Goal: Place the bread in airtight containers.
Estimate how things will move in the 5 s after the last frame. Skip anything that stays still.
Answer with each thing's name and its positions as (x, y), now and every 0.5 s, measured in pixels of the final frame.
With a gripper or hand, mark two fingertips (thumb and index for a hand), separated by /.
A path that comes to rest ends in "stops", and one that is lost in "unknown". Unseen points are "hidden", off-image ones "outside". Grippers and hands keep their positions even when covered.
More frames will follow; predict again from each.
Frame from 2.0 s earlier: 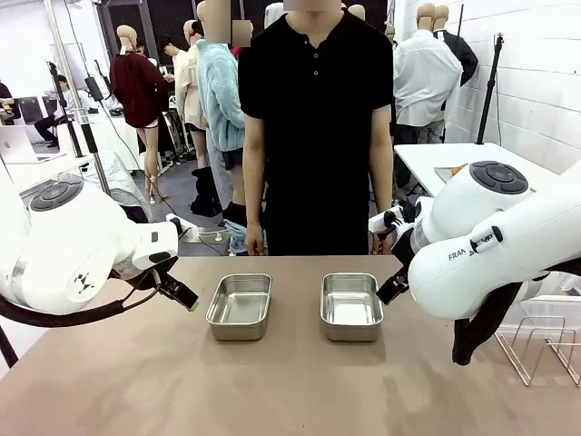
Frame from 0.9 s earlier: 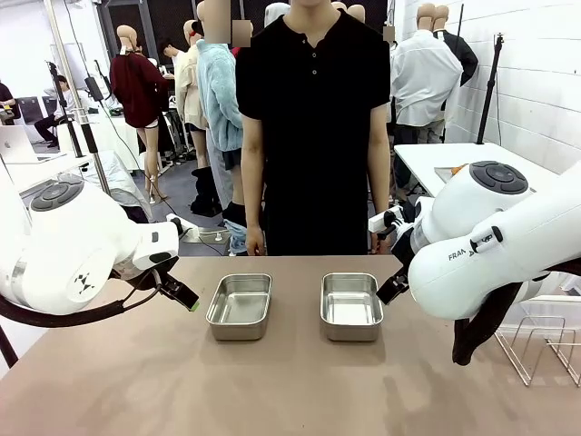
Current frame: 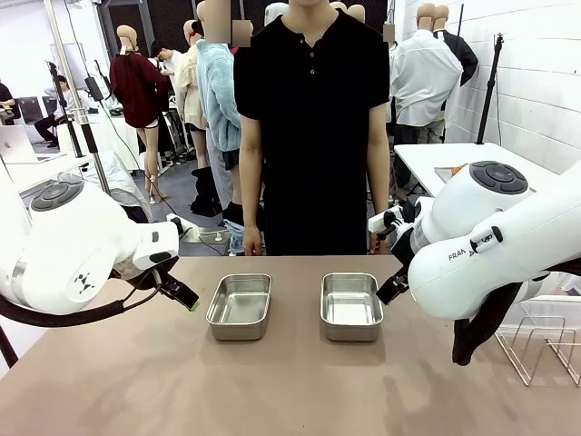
hand on the left: (260, 253)/(253, 260) (259, 253)/(252, 260) (258, 253)/(251, 260) (258, 253)/(252, 260) (259, 253)/(252, 260) (259, 253)/(252, 260) (256, 253)/(249, 260) (261, 255)/(254, 263) (339, 243)/(336, 254) (441, 200)/(439, 212) (487, 181)/(483, 192)
hand on the right: (372, 251)/(379, 256) (372, 251)/(379, 256) (371, 251)/(379, 256) (371, 251)/(379, 256) (371, 251)/(379, 256) (371, 250)/(378, 255) (368, 250)/(374, 255) (365, 237)/(373, 241) (387, 187)/(392, 194) (411, 154)/(414, 160) outside
robot's left gripper: (195, 308)/(167, 291) (204, 298)/(176, 283) (184, 283)/(159, 269) (152, 259)/(132, 253) (147, 236)/(129, 228) stops
robot's right gripper: (411, 281)/(382, 302) (400, 281)/(371, 302) (423, 239)/(394, 255) (467, 207)/(441, 219) (476, 204)/(452, 216) stops

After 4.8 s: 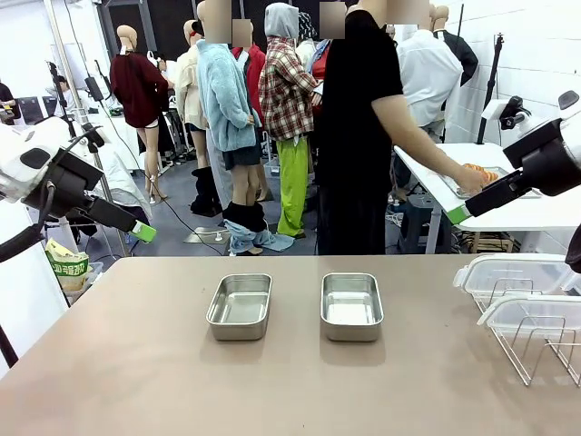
metal baking tray: (486, 182) (482, 182) (480, 182) (451, 183) (381, 191) (323, 200) (298, 204) (295, 204) (300, 201) (307, 200) (311, 198)
metal tongs: (486, 191) (483, 191) (478, 189) (430, 184) (336, 187) (276, 194) (253, 199) (249, 200) (255, 194) (263, 194) (266, 193)
golden croissant: (481, 177) (478, 177) (478, 176) (456, 176) (378, 185) (323, 194) (301, 198) (298, 199) (302, 195) (309, 194) (312, 193)
golden croissant: (468, 170) (464, 169) (469, 167) (470, 169) (413, 181) (365, 191) (346, 195) (343, 196) (347, 193) (352, 193) (354, 191)
hand on the left: (486, 179)/(483, 190) (488, 184)/(483, 195) (480, 190)/(474, 201) (412, 192)/(404, 203) (313, 189)/(307, 201) (255, 196)/(246, 206) (233, 201)/(222, 210) (229, 201)/(219, 210) (235, 196)/(224, 205) (243, 195)/(231, 204) (246, 194)/(235, 203)
hand on the right: outside (443, 164)/(448, 171) (454, 163)/(458, 162) (462, 162)/(476, 161) (423, 175)/(435, 179) (385, 188)/(397, 193) (369, 192)/(381, 197) (367, 193)/(379, 198) (370, 191)/(382, 196) (375, 190)/(387, 195) (376, 188)/(388, 194)

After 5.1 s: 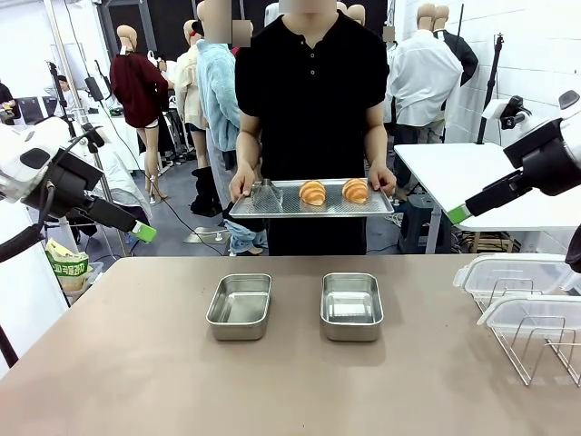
robot's left gripper: (151, 238)/(133, 229) (183, 244)/(156, 244) (201, 254)/(168, 258) (188, 264)/(152, 264) (198, 263)/(162, 261) (220, 273)/(184, 273) (225, 289)/(190, 288) (225, 295)/(189, 294) (226, 295)/(191, 294) (227, 298)/(192, 297) (223, 308)/(196, 307)
robot's right gripper: (478, 205)/(453, 217) (443, 219)/(412, 223) (426, 260)/(390, 264) (418, 286)/(381, 289) (415, 286)/(378, 290) (403, 283)/(366, 287) (402, 288)/(363, 294) (396, 293)/(357, 299) (397, 299)/(359, 302) (398, 304)/(360, 306) (396, 308)/(366, 310)

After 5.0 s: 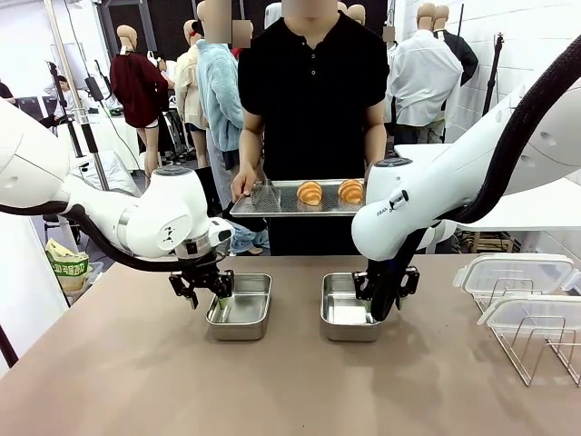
stainless steel container: (240, 307) (237, 307) (233, 308) (233, 278) (233, 255) (222, 257) stops
stainless steel container: (351, 307) (357, 307) (359, 308) (360, 287) (369, 259) (379, 258) stops
metal baking tray: (309, 198) (308, 199) (308, 200) (307, 200) (309, 199) (312, 199) (308, 204) (308, 202) (311, 201) (315, 207) (322, 212)
metal tongs: (266, 193) (265, 193) (265, 194) (264, 194) (265, 194) (267, 193) (261, 193) (274, 176) (286, 163) (292, 164) (321, 169)
golden croissant: (310, 193) (309, 194) (309, 195) (309, 195) (310, 193) (313, 194) (308, 198) (308, 195) (309, 189) (309, 181) (339, 192)
hand on the left: (247, 193)/(236, 202) (246, 194)/(235, 203) (247, 195)/(235, 203) (247, 195)/(235, 203) (247, 195)/(236, 202) (269, 181)/(245, 189) (268, 190)/(247, 196) (276, 171)/(259, 181) (284, 153)/(270, 168) (287, 151)/(274, 165) (314, 144)/(298, 161)
robot's left gripper: (223, 308)/(196, 307) (219, 312)/(208, 311) (213, 311)/(212, 311) (212, 293)/(211, 293) (213, 258)/(212, 258) (200, 264)/(198, 264) stops
robot's right gripper: (396, 308)/(366, 310) (386, 311)/(376, 312) (381, 310)/(380, 310) (382, 302)/(380, 302) (394, 259)/(393, 259) (408, 261)/(406, 261) stops

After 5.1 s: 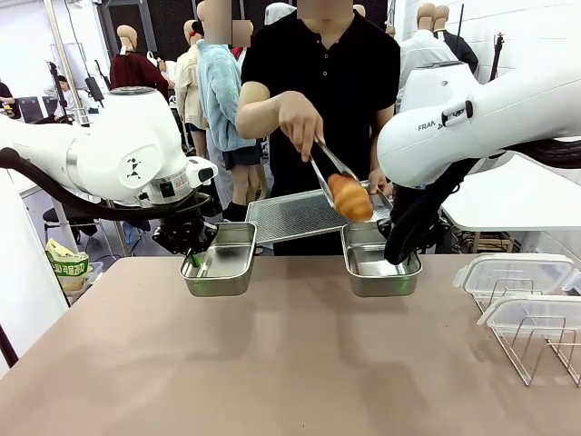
stainless steel container: (380, 259) (380, 259) (380, 259) (380, 259) (380, 259) (380, 259) (381, 261) (383, 274) (392, 301) (391, 307) (393, 314)
metal baking tray: (323, 213) (328, 215) (328, 214) (315, 203) (296, 195) (295, 195) (303, 197) (318, 197) stops
metal tongs: (330, 171) (351, 197) (343, 180) (299, 176) (269, 188) (266, 189) (272, 190) (288, 191) stops
golden croissant: (350, 197) (366, 237) (370, 254) (370, 259) (370, 259) (370, 259) (371, 261) (374, 274) (383, 302) (382, 309) (385, 316)
golden croissant: (358, 195) (365, 198) (366, 197) (353, 190) (336, 185) (334, 184) (343, 185) (359, 188) stops
hand on the left: (322, 143)/(306, 160) (349, 166)/(329, 183) (338, 153)/(321, 170) (290, 163)/(278, 177) (264, 179)/(251, 189) (267, 182)/(251, 192) (277, 183)/(258, 194) (288, 180)/(268, 194) (266, 185)/(259, 195) stops
hand on the right: (373, 192)/(387, 195) (380, 192)/(393, 195) (380, 190)/(393, 194) (369, 187)/(382, 190) (353, 183)/(366, 187) (352, 182)/(366, 186) (360, 183)/(375, 188) (377, 186)/(390, 191) (384, 186)/(397, 191) stops
robot's right gripper: (407, 263)/(405, 263) (407, 263)/(405, 263) (407, 263)/(405, 263) (407, 263)/(405, 263) (407, 263)/(405, 263) (407, 263)/(405, 263) (407, 263)/(405, 263) (408, 279)/(406, 279) (414, 306)/(413, 306) (411, 313)/(410, 313) (415, 320)/(413, 320)

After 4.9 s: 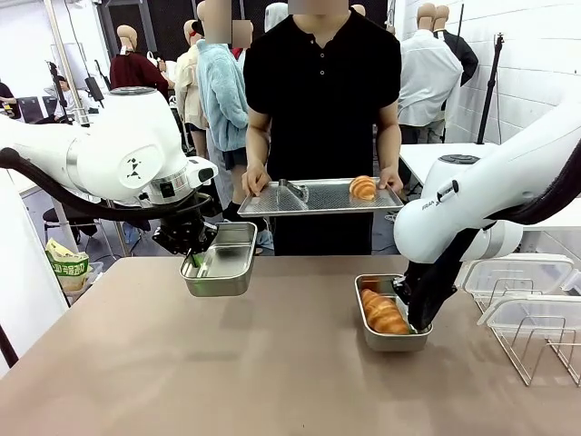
metal baking tray: (320, 196) (321, 196) (320, 195) (319, 196) (318, 196) (318, 196) (317, 196) (316, 196) (314, 197) (312, 198) (307, 198)
metal tongs: (290, 192) (291, 192) (290, 191) (289, 191) (289, 191) (289, 192) (288, 192) (286, 192) (284, 192) (282, 192) (278, 193)
hand on the left: (264, 185)/(257, 195) (265, 185)/(259, 195) (263, 185)/(257, 194) (263, 186)/(256, 195) (262, 186)/(255, 195) (261, 186)/(254, 195) (261, 187)/(253, 195) (258, 189)/(252, 195) (256, 190)/(249, 195) (253, 191)/(246, 196) (269, 172)/(251, 184)
robot's right gripper: (414, 318)/(413, 318) (418, 323)/(413, 323) (428, 318)/(402, 318) (437, 309)/(395, 309) (436, 311)/(395, 310) (436, 311)/(395, 310) (440, 306)/(398, 305) (458, 256)/(412, 257) (465, 240)/(417, 241) stops

